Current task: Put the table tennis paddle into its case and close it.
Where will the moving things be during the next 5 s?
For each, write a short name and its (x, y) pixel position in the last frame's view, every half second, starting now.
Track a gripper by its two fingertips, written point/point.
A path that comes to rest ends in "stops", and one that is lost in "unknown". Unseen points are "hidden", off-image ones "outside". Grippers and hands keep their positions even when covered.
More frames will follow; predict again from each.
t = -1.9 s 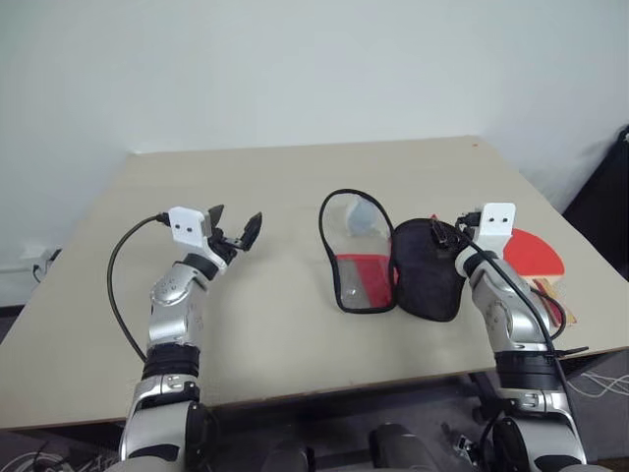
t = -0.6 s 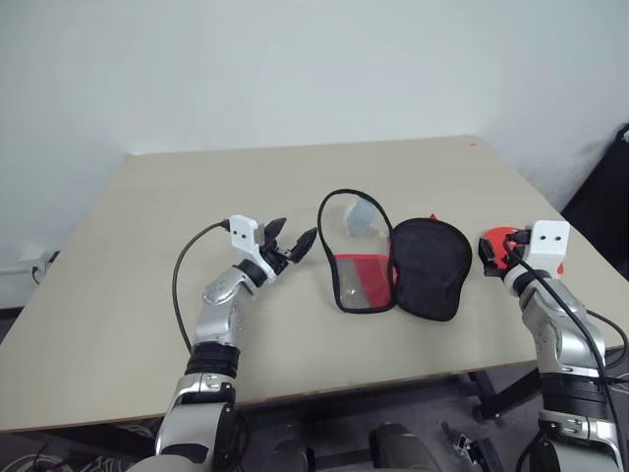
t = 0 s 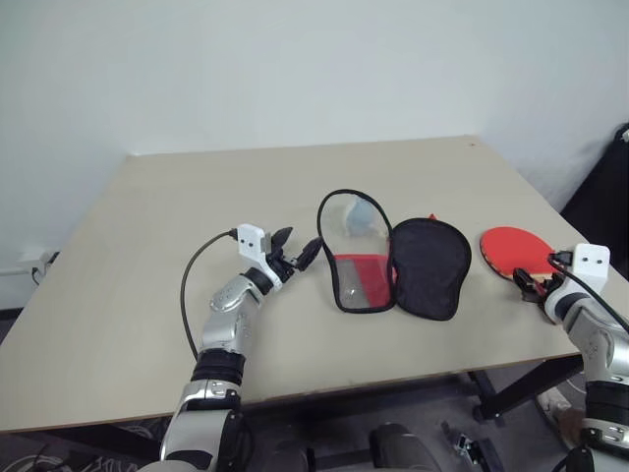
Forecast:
red table tennis paddle: (527, 262) (527, 262) (527, 262) (528, 262) (506, 255) (468, 245) (436, 238) (438, 246) (438, 242) (438, 248) (437, 250)
right gripper: (515, 269)/(552, 262) (522, 287)/(557, 280) (524, 291)/(555, 285) (530, 292)/(547, 289) (510, 285)/(523, 283) (473, 273)/(487, 270) (441, 265)/(454, 263) (440, 273)/(453, 269) (439, 269)/(452, 265) (438, 274)/(451, 270) (435, 275)/(449, 271)

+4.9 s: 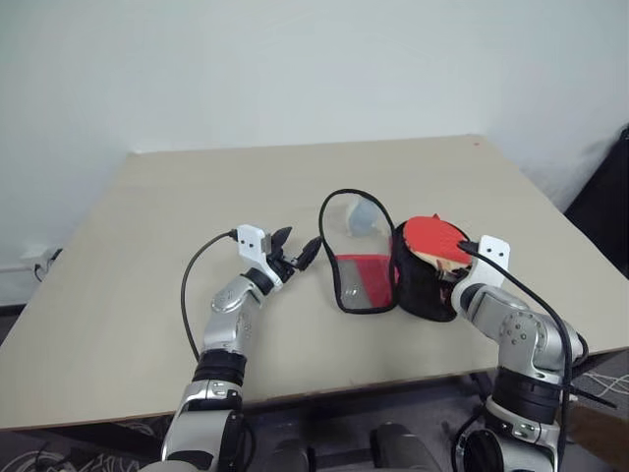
red and black paddle case: (393, 260) (390, 260) (391, 259) (392, 259) (393, 259) (402, 258) (421, 259) (430, 263) stops
left gripper: (292, 227)/(321, 236) (292, 227)/(321, 236) (294, 231)/(318, 238) (296, 235)/(315, 239) (308, 243)/(319, 246) (351, 252)/(356, 256) (389, 268)/(395, 275) (399, 271)/(398, 277) (397, 267)/(384, 277) (398, 279)/(379, 297) (414, 285)/(392, 302)
right gripper: (436, 275)/(449, 271) (431, 273)/(447, 269) (433, 256)/(457, 252) (434, 239)/(467, 234) (435, 228)/(472, 224) (439, 228)/(475, 225) (465, 224)/(498, 227) (480, 221)/(512, 227) (478, 221)/(509, 229) (476, 225)/(506, 233) (476, 227)/(505, 235)

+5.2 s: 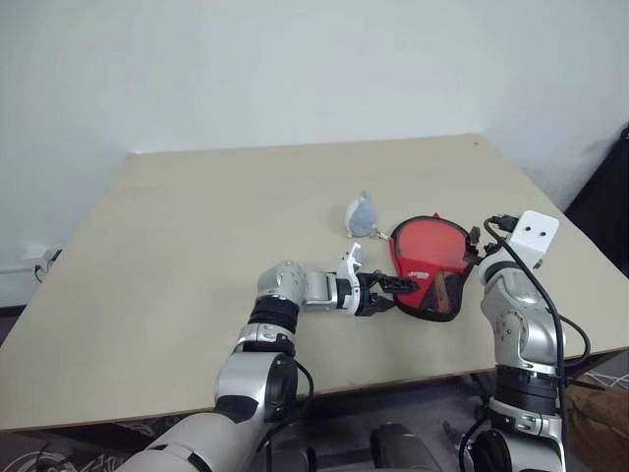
red table tennis paddle: (433, 254) (435, 254) (436, 254) (425, 252) (407, 259) (389, 274) (374, 296) (364, 320) (362, 325) (364, 312) (361, 315)
red and black paddle case: (431, 265) (434, 265) (435, 265) (424, 261) (404, 270) (385, 287) (371, 311) (360, 338) (358, 345) (358, 326) (352, 331)
blue plush zipper charm: (361, 216) (362, 216) (362, 216) (356, 216) (350, 216) (349, 218) (342, 236) (328, 254) (325, 258) (334, 247) (331, 248)
left gripper: (420, 287)/(396, 304) (421, 291)/(404, 301) (412, 294)/(406, 299) (390, 285)/(387, 288) (361, 292)/(359, 295) (337, 313)/(335, 316) (320, 346)/(318, 349) (306, 381)/(303, 384) (302, 393)/(300, 395) (298, 358)/(296, 361) (290, 365)/(288, 368)
right gripper: (476, 227)/(505, 236) (478, 229)/(507, 238) (476, 228)/(506, 236) (476, 227)/(505, 236) (471, 228)/(502, 236) (466, 229)/(498, 236) (463, 238)/(495, 244) (458, 244)/(490, 249) (451, 247)/(482, 251) stops

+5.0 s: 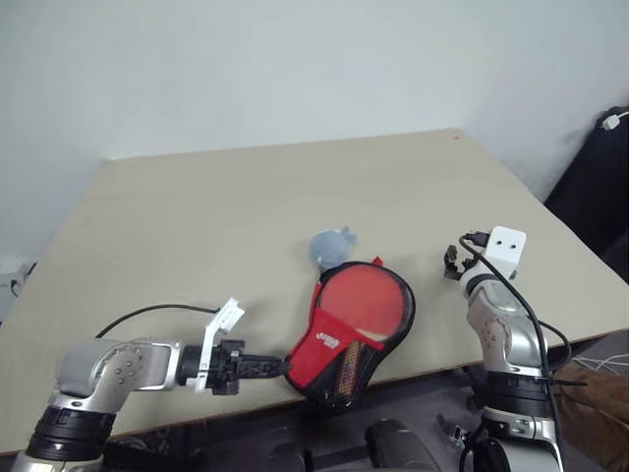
red table tennis paddle: (361, 316) (355, 329) stops
red and black paddle case: (352, 331) (346, 347) stops
blue plush zipper charm: (331, 248) (316, 261) stops
left gripper: (290, 366)/(288, 369) (282, 390)/(280, 392) (285, 397)/(278, 389) (278, 353)/(272, 353) (320, 283)/(313, 284) (365, 304)/(359, 303) (371, 311)/(366, 312) stops
right gripper: (451, 245)/(484, 249) (448, 246)/(481, 250) (447, 247)/(480, 251) (449, 247)/(482, 251) (445, 243)/(478, 247) (449, 240)/(482, 244) (454, 229)/(488, 231) (407, 239)/(438, 233) (365, 261)/(391, 249) (341, 269)/(362, 254) (334, 268)/(352, 253)

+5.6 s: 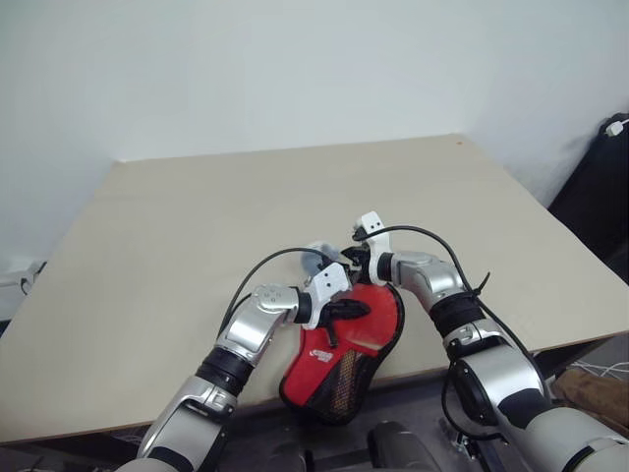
red table tennis paddle: (351, 327) (351, 326) (351, 324) (351, 324) (353, 323) (355, 323) (357, 323) (361, 323) (365, 324) stops
red and black paddle case: (343, 345) (342, 343) (342, 342) (343, 342) (345, 341) (346, 340) (348, 340) (351, 341) (355, 341) stops
blue plush zipper charm: (320, 260) (325, 257) (337, 250) (361, 237) (382, 235) (400, 246) (417, 262) (432, 276) (441, 291) (449, 305) (449, 326)
left gripper: (371, 310)/(366, 311) (371, 309)/(366, 311) (371, 309)/(366, 311) (372, 309)/(367, 311) (373, 309)/(368, 311) (374, 310)/(370, 311) (377, 310)/(372, 311) (380, 311)/(375, 312) stops
right gripper: (326, 266)/(340, 252) (330, 261)/(333, 255) (342, 254)/(344, 249) (366, 244)/(367, 237) (388, 241)/(390, 235) (408, 251)/(410, 245) (426, 267)/(429, 262) (442, 283)/(444, 277) (453, 301)/(456, 293) (463, 320)/(466, 312) (463, 345)/(467, 335)

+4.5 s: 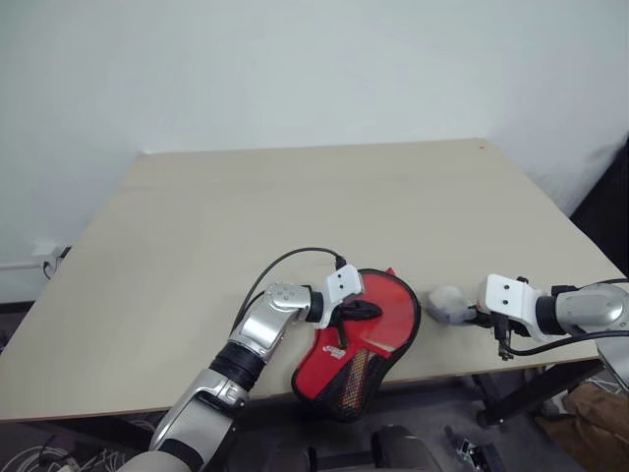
blue plush zipper charm: (449, 305) (449, 326) (448, 347) (445, 369) (428, 382) (424, 389) (413, 398) (395, 407) (403, 409) stops
left gripper: (382, 312)/(377, 313) (384, 312)/(379, 313) (385, 312)/(380, 313) (385, 313)/(380, 314) (386, 313)/(381, 314) (387, 313)/(382, 314) (387, 313)/(382, 314) (385, 312)/(380, 313) (383, 301)/(378, 302) (375, 276)/(370, 277) (364, 260)/(359, 261)
right gripper: (463, 320)/(466, 312) (463, 345)/(467, 335) (464, 369)/(468, 358) (460, 394)/(465, 381) (444, 410)/(449, 396) (437, 420)/(444, 405) (435, 430)/(439, 412) (425, 415)/(426, 387) (423, 351)/(434, 325) (418, 304)/(439, 296) (407, 311)/(428, 304)

